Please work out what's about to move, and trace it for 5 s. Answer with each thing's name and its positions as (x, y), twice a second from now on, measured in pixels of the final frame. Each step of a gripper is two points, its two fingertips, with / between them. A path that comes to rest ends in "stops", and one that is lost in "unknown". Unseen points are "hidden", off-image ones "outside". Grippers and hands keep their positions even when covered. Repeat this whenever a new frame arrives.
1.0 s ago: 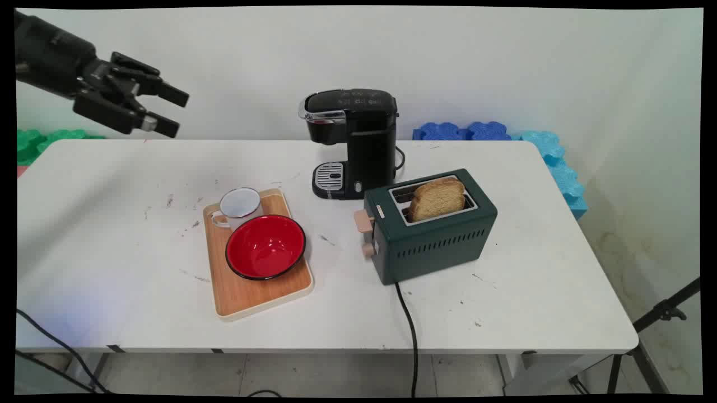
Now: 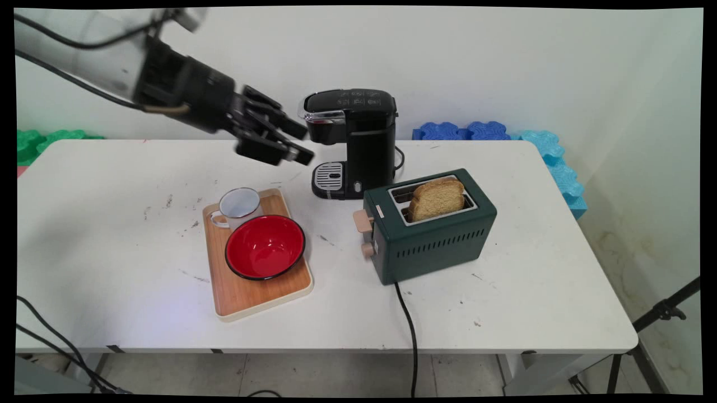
slice of bread: (437, 204) (437, 204) (437, 204) (437, 204) (437, 205) (437, 207) (437, 209) (437, 212) (437, 216) stops
beige toaster lever: (363, 221) (363, 221) (363, 221) (363, 221) (363, 222) (364, 225) (364, 229) (364, 233) (365, 238) stops
black robot gripper: (305, 133)/(310, 158) (330, 165)/(329, 176) (346, 191)/(342, 197) (355, 204)/(351, 210) (360, 210)/(356, 215) (363, 214)/(359, 219) (367, 219)/(362, 224) (367, 224)/(363, 228) (367, 228)/(363, 232) stops

